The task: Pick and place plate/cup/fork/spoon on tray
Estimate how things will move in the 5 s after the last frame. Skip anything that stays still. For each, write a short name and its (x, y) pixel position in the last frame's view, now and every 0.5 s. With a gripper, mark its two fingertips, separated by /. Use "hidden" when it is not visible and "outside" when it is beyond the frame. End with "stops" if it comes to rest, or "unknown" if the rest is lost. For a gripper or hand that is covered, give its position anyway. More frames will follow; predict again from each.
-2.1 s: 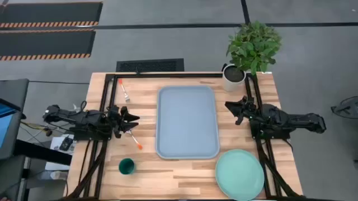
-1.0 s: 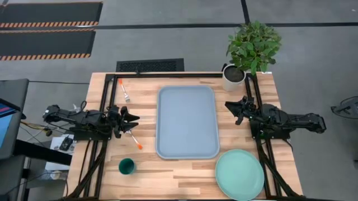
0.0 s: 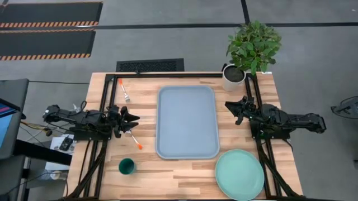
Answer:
dark green cup: (127, 166) (127, 166) (127, 166) (127, 166) (127, 166) (127, 166) (127, 166) (131, 171) (138, 177) (141, 174) (144, 171)
robot's left gripper: (140, 119)/(139, 124) (138, 110)/(138, 113) (133, 102)/(134, 102) (134, 104)/(132, 104) (128, 124)/(127, 126) (121, 148)/(122, 154) (119, 153)/(120, 160) (124, 159)/(126, 165) (123, 159)/(125, 166) (128, 164)/(130, 169) (131, 160)/(132, 165)
robot's right gripper: (225, 105)/(226, 102) (225, 104)/(226, 102) (226, 102)/(226, 101) (231, 97)/(230, 96) (223, 94)/(224, 91) (214, 99)/(216, 95) (211, 101)/(214, 98) stops

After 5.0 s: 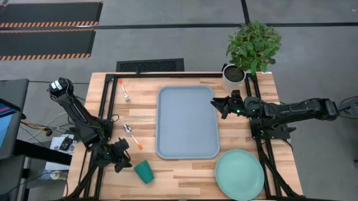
dark green cup: (144, 171) (148, 169) (154, 170) (156, 169) (157, 168) (158, 164) (153, 157) (145, 149) (158, 126) (162, 109) (172, 125)
robot's left gripper: (131, 160)/(132, 165) (137, 156)/(138, 161) (144, 159)/(145, 164) (146, 161)/(146, 166) (149, 165)/(149, 170) (150, 167)/(150, 168) (145, 177)/(145, 177) (138, 153)/(138, 153) (148, 130)/(148, 130) (152, 113)/(152, 113) (165, 122)/(165, 122)
robot's right gripper: (211, 102)/(213, 99) (211, 102)/(213, 99) (211, 102)/(213, 99) (211, 102)/(213, 99) (211, 102)/(213, 99) (211, 102)/(213, 99) (211, 103)/(213, 99) (209, 110)/(210, 106) (191, 109)/(192, 103) (182, 105)/(182, 98) (181, 112)/(179, 105)

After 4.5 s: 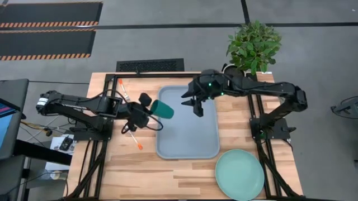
dark green cup: (162, 109) (172, 125) (182, 141) (188, 144) (189, 145) (188, 146) (187, 143) (186, 140) (192, 128) (201, 109) (203, 103)
robot's left gripper: (152, 113)/(152, 113) (165, 122)/(165, 122) (174, 140)/(174, 140) (181, 143)/(180, 143) (179, 144)/(179, 144) (179, 144)/(179, 145) (181, 141)/(181, 142) (184, 135)/(182, 140) (186, 122)/(183, 133) (182, 116)/(181, 127) (172, 109)/(175, 117)
robot's right gripper: (182, 105)/(182, 98) (181, 112)/(179, 105) (190, 123)/(185, 116) (196, 128)/(188, 122) (195, 137)/(186, 133) (194, 137)/(187, 134) (191, 136)/(191, 136) (191, 131)/(191, 131) (196, 122)/(196, 122) (206, 111)/(206, 111) (207, 98)/(207, 98)

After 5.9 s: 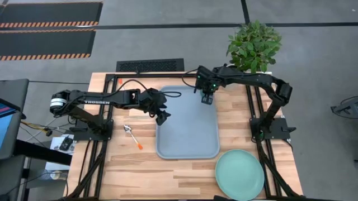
robot's left gripper: (166, 108)/(170, 115) (167, 108)/(170, 115) (167, 107)/(170, 114) (166, 108)/(170, 115) (157, 103)/(160, 110) (156, 106)/(158, 114) (156, 106)/(158, 113) (156, 105)/(158, 113) stops
robot's right gripper: (205, 93)/(205, 93) (205, 95)/(206, 93) (204, 96)/(206, 91) (210, 91)/(212, 84) (231, 125)/(234, 119) (232, 144)/(233, 137) (228, 149)/(228, 142) (227, 150)/(226, 143) (232, 153)/(231, 146) (232, 152)/(231, 149) (236, 156)/(236, 156)

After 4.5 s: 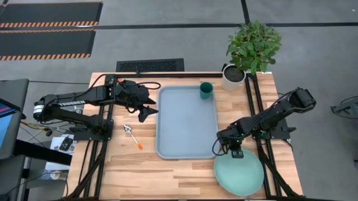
mint green plate: (239, 171) (238, 178) (219, 167) (201, 152) (190, 127) (183, 115) (178, 111) (180, 105) stops
robot's left gripper: (156, 103)/(158, 111) (154, 104)/(156, 111) (154, 104)/(156, 111) (146, 103)/(150, 111) stops
robot's right gripper: (232, 152)/(231, 149) (236, 156)/(236, 156) (228, 156)/(228, 156) (212, 135)/(212, 135) (210, 122)/(210, 122) (204, 119)/(204, 119) (195, 120)/(195, 120) (197, 115)/(197, 115) stops

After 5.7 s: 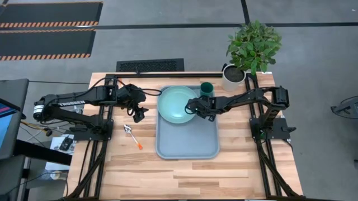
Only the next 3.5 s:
robot's left gripper: (145, 101)/(148, 109) (145, 101)/(148, 109) (141, 102)/(144, 110) (129, 106)/(135, 113) (125, 102)/(132, 108) (125, 105)/(131, 110) (124, 105)/(129, 110) (129, 105)/(129, 105)
robot's right gripper: (192, 111)/(196, 113) (191, 111)/(197, 114) (194, 111)/(201, 113) (198, 126)/(205, 125) (205, 133)/(213, 130) stops

